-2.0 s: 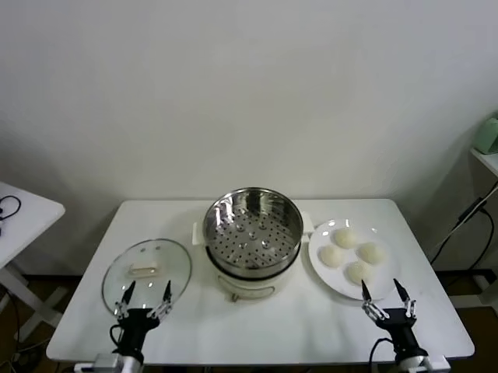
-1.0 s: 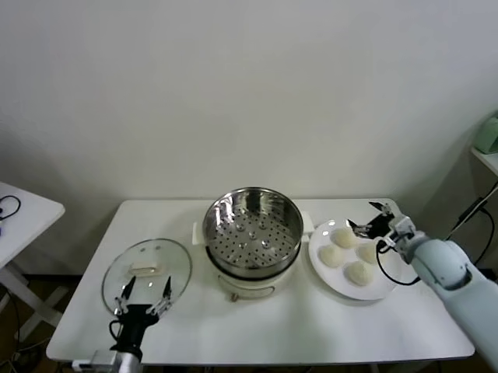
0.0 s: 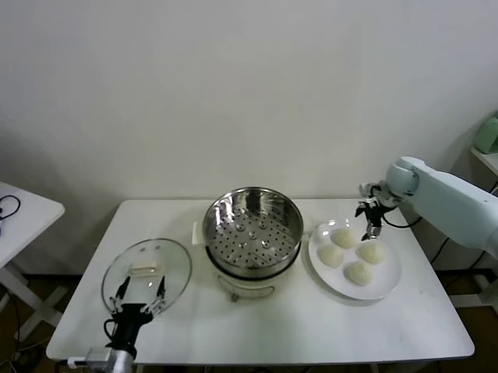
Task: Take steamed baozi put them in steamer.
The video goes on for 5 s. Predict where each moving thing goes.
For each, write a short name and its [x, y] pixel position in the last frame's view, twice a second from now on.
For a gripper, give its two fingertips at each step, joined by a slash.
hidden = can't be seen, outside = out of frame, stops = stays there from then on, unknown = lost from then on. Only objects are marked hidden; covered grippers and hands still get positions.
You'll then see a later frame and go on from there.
white baozi: [345, 238] [345, 238] [345, 238] [343, 237] [347, 214] [320, 184] [275, 197] [251, 211] stops
robot's left gripper: [127, 279]/[161, 278] [127, 284]/[160, 283] [128, 286]/[162, 285] [128, 286]/[161, 285] [128, 286]/[161, 285] [125, 289]/[159, 288] [126, 290]/[159, 289] [125, 291]/[159, 290] [125, 290]/[159, 289] stops
robot's right gripper: [356, 218]/[362, 242] [346, 223]/[354, 245] [341, 226]/[349, 248] [343, 228]/[348, 245] [343, 199]/[351, 214] [300, 179]/[315, 194] [258, 199]/[277, 207] [241, 209]/[260, 214] [237, 210]/[261, 216] [251, 189]/[276, 202] [318, 177]/[334, 201]

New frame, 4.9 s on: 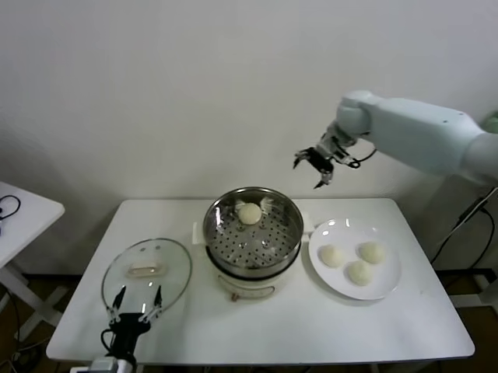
white baozi: [331, 256] [331, 256] [331, 256] [331, 256] [332, 255] [337, 245] [337, 206] [280, 195] [243, 220] [231, 232] [230, 236]
robot's right gripper: [308, 172]/[326, 194] [332, 208]/[341, 233] [329, 236]/[334, 262] [330, 245]/[335, 270] [331, 247]/[335, 267] [337, 235]/[342, 254] [329, 194]/[336, 216] [262, 191]/[268, 214] [236, 215]/[243, 237] [230, 225]/[236, 246] [228, 222]/[236, 250]

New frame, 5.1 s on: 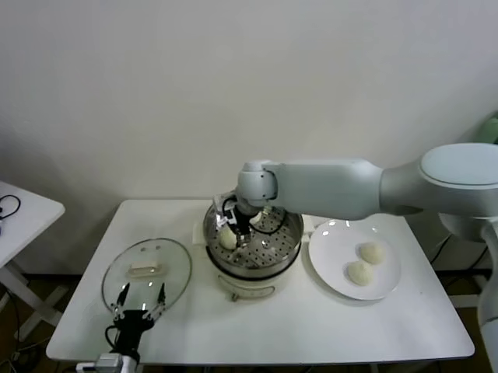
white baozi: [360, 273] [360, 273] [360, 273] [360, 273] [359, 272] [359, 270] [359, 264] [326, 239] [291, 212] [271, 228] [255, 254]
robot's right gripper: [231, 220]/[239, 248] [289, 199]/[299, 227] [353, 222]/[364, 250] [360, 247]/[371, 275] [359, 259]/[369, 286] [354, 261]/[362, 283] [355, 255]/[362, 275] [335, 212]/[349, 231] [278, 199]/[301, 213] [248, 233]/[271, 239] [244, 253]/[267, 257]

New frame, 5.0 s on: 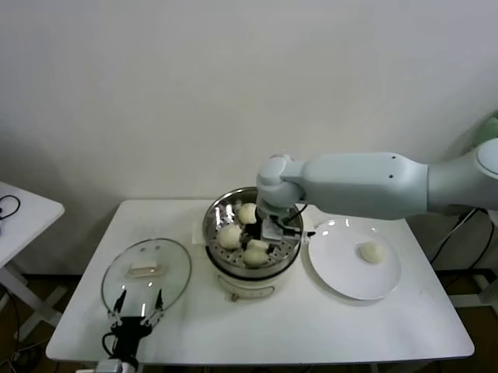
white baozi: [372, 253] [372, 253] [372, 253] [372, 253] [372, 253] [372, 253] [372, 251] [373, 239] [353, 212] [321, 199] [296, 212]
robot's right gripper: [244, 253]/[267, 257] [240, 252]/[269, 257] [264, 229]/[295, 240] [328, 210]/[350, 234] [362, 225]/[375, 250] [371, 236]/[382, 261] [371, 241]/[378, 261] [371, 231]/[379, 249] [356, 197]/[364, 216] [311, 184]/[319, 205] [287, 201]/[295, 220]

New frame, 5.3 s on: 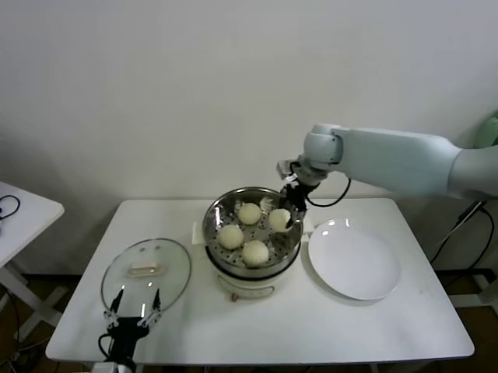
white baozi: [281, 220] [277, 227] stops
robot's left gripper: [121, 292]/[156, 291] [121, 292]/[156, 290] [120, 288]/[155, 286] [120, 286]/[155, 284] [120, 283]/[155, 281] [114, 279]/[150, 280] [117, 262]/[145, 275] [130, 257]/[141, 273] [133, 255]/[139, 273] [136, 248]/[143, 267] [141, 248]/[146, 261]
robot's right gripper: [279, 212]/[286, 231] [274, 217]/[281, 240] [281, 187]/[288, 214] [288, 150]/[277, 177] [335, 147]/[309, 165] [393, 218]/[363, 223] [407, 262]/[376, 261] [413, 272]/[382, 269] [413, 275]/[382, 271] [412, 278]/[381, 275] [413, 281]/[382, 277]

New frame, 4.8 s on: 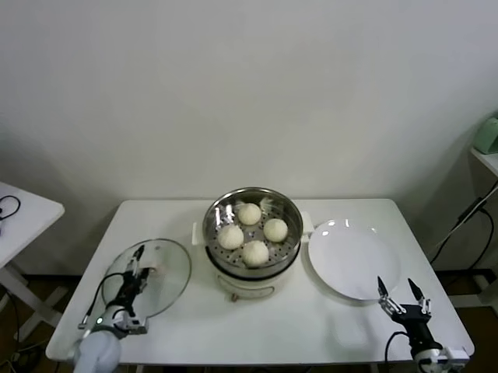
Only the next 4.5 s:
glass lid with white handle: [146, 279] [145, 279] [135, 269] [133, 251] [134, 227] [167, 218] [214, 220] [244, 224] [254, 225] [253, 227]
robot's left gripper: [140, 246]/[147, 264] [140, 252]/[143, 259] [135, 248]/[135, 250] [122, 226]/[123, 228] [121, 197]/[122, 199] [155, 189]/[156, 191] [209, 192]/[210, 194] [246, 193]/[247, 195] [252, 194]/[253, 196] [248, 196]/[249, 198]
robot's right gripper: [413, 281]/[382, 277] [412, 280]/[381, 277] [413, 281]/[382, 278] [413, 282]/[382, 279] [411, 284]/[380, 281] [413, 290]/[382, 288] [414, 292]/[383, 290] [416, 295]/[385, 292] stops

